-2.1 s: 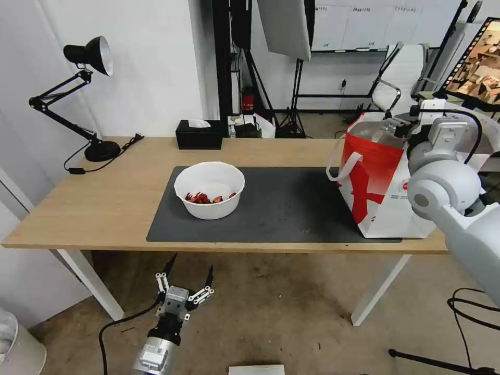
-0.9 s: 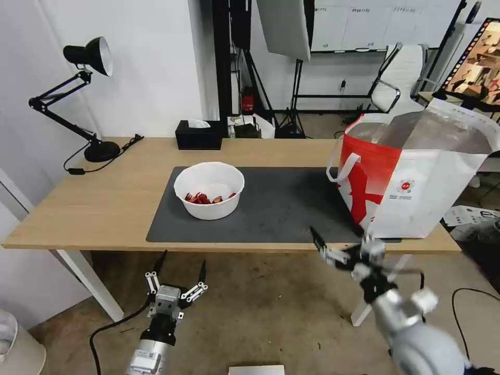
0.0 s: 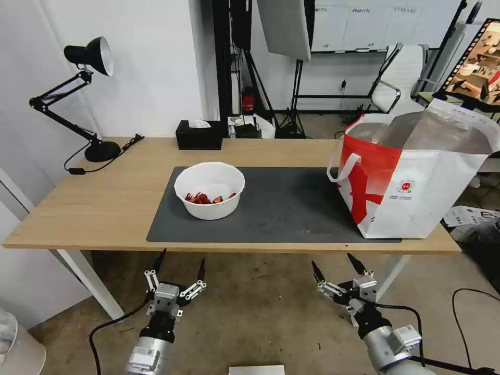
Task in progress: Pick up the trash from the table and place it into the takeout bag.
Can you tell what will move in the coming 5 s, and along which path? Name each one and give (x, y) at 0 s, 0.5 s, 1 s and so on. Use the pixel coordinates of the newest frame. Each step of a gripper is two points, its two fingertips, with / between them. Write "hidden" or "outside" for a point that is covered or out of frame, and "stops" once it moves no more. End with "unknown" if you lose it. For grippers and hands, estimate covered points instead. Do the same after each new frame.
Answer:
white plastic bowl with crayfish shells: (209, 190) (209, 190) (209, 190) (209, 190) (209, 190) (210, 190) (212, 188) (226, 172) (267, 146) (323, 120) (378, 95)
robot's left gripper: (164, 251)/(204, 260) (161, 249)/(202, 257) (152, 197)/(188, 199) (160, 182)/(188, 181) (165, 184)/(191, 180) (174, 188)/(187, 186) (186, 188)/(186, 188) (194, 163)/(194, 163) (241, 126)/(241, 126) (291, 73)/(291, 73) (336, 76)/(336, 76)

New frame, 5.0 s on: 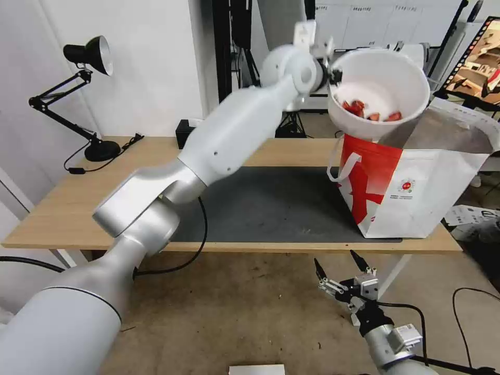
white plastic bowl with crayfish shells: (378, 95) (380, 101) (380, 108) (387, 122) (396, 136) hidden hidden hidden hidden hidden hidden
robot's left gripper: (336, 76)/(336, 76) (359, 77)/(359, 77) (345, 88)/(345, 88) (360, 99)/(360, 99) (372, 111)/(374, 112) (363, 119)/(382, 128) (326, 105)/(361, 120) (226, 140)/(259, 150) (173, 177)/(210, 186) (146, 226)/(186, 231) (146, 246)/(186, 248)

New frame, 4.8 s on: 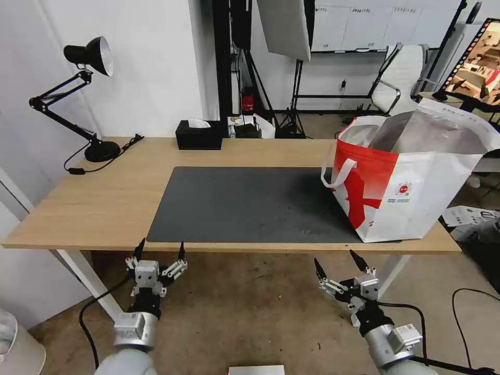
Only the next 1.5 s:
robot's left gripper: (143, 240)/(183, 242) (147, 249)/(187, 251) stops

